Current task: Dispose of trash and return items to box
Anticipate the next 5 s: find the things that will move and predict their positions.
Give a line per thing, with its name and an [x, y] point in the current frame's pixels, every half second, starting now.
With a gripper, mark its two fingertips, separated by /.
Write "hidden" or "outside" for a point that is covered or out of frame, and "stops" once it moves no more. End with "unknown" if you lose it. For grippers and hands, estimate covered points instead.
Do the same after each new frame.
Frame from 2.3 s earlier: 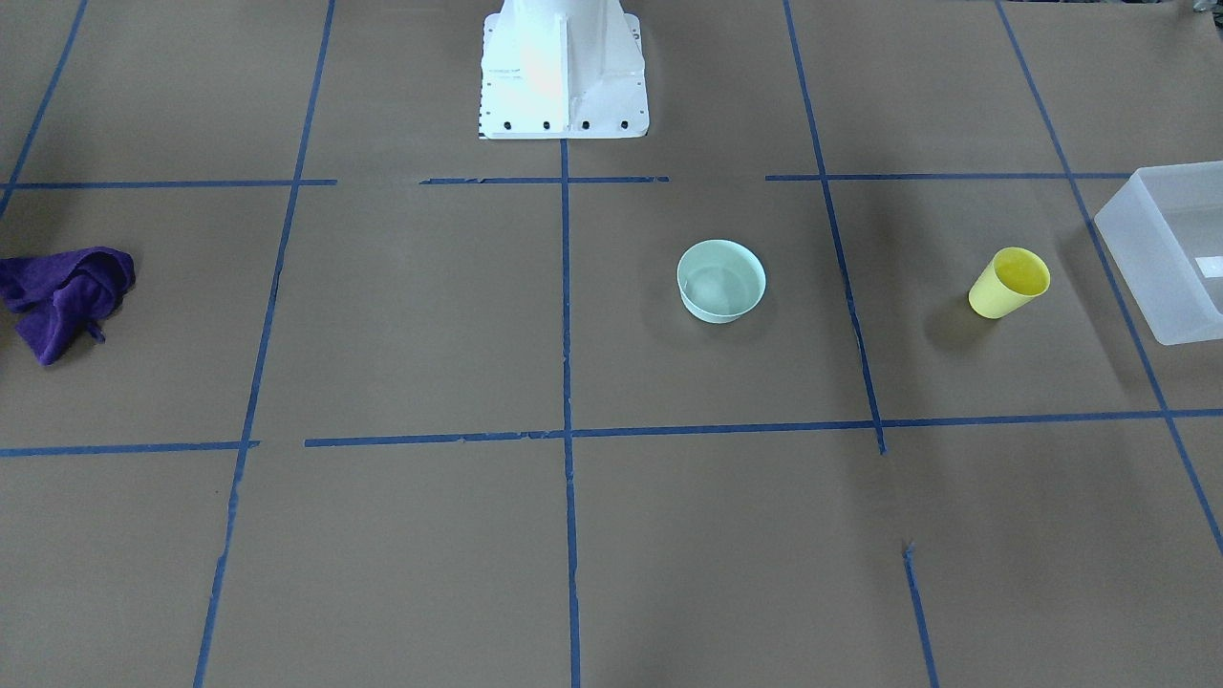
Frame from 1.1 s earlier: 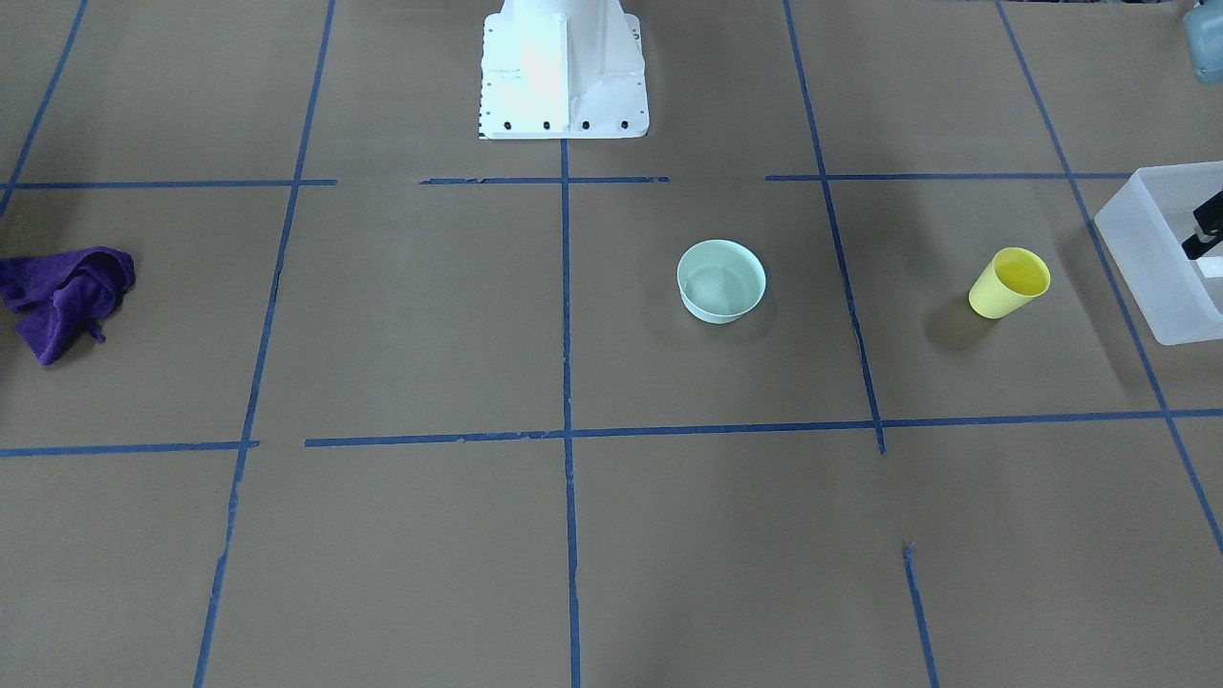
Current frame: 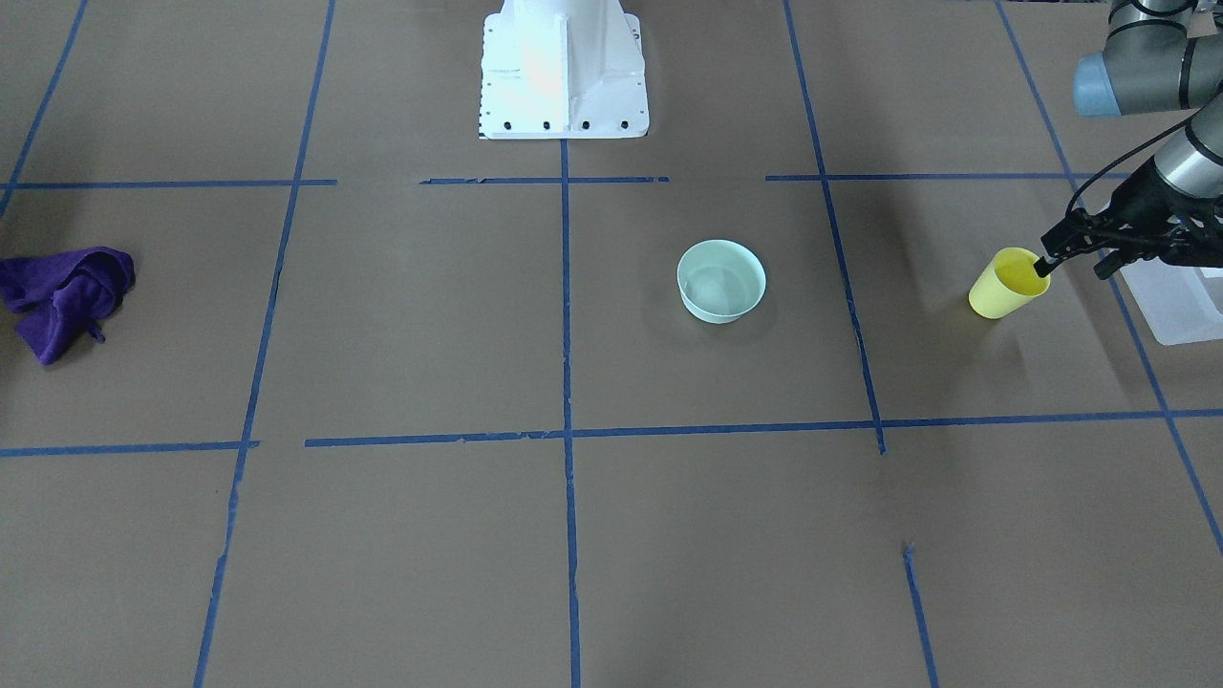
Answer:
yellow cup: [1009, 283] [1008, 283] [1006, 283] [1005, 283] [1019, 266] [1070, 276] [1133, 283] [1198, 288] hidden hidden hidden
purple cloth: [65, 298] [65, 298] [65, 298] [65, 298] [65, 298] [65, 298] [65, 298] [65, 298] [61, 292] [55, 281] [50, 271]
robot's left gripper: [1086, 275]/[1030, 272] [1063, 279]/[1009, 276] [1038, 286]/[1007, 286] [1022, 281]/[1020, 281] [1037, 268]/[1035, 268] [1107, 284]/[1105, 284] [1205, 295]/[1202, 295] outside outside outside outside
robot's right gripper: outside outside outside outside outside [9, 281]/outside [92, 287]/[21, 287] [103, 290]/[36, 289] [86, 292]/[65, 292] [68, 275]/[63, 275] [5, 237]/outside

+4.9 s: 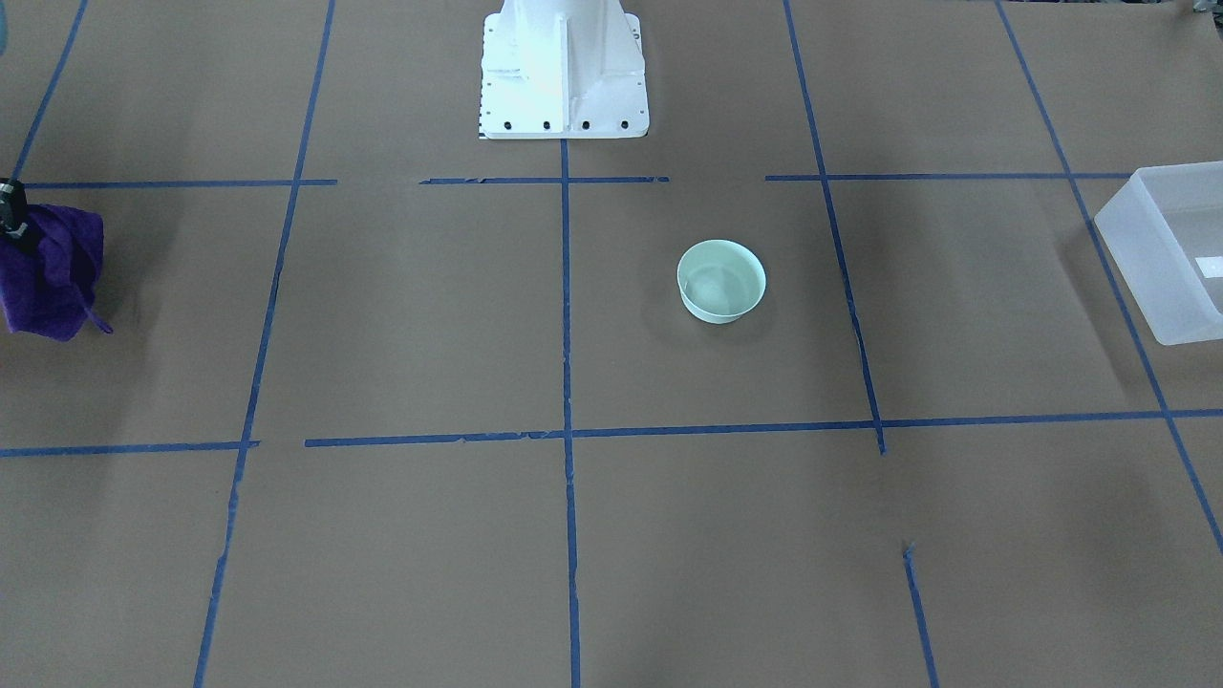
robot's left gripper: outside outside outside outside outside outside outside outside outside outside/[1179, 270] [1076, 270]/[1006, 265]
robot's right gripper: [16, 241]/[11, 241] outside outside outside outside outside outside outside outside outside outside

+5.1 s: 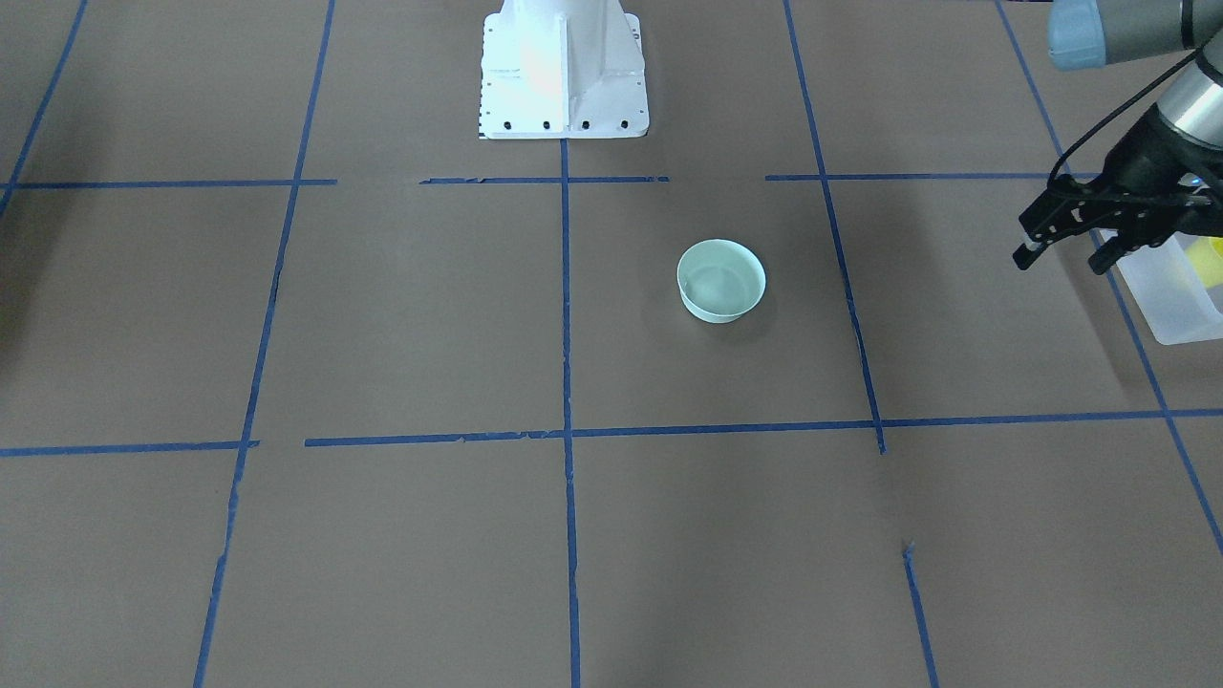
pale green bowl: [720, 281] [720, 281] [720, 281] [720, 281] [720, 281] [751, 280] [785, 279] [949, 284] [1116, 289] hidden hidden
robot's left gripper: [1052, 268]/[985, 264] [897, 257]/[840, 259] [807, 267]/[752, 274] [776, 272]/[725, 279] [756, 276]/[735, 279] [746, 268]/[744, 268] [817, 279]/[814, 279] [942, 301]/[940, 301] [1153, 304]/[1150, 303] outside outside

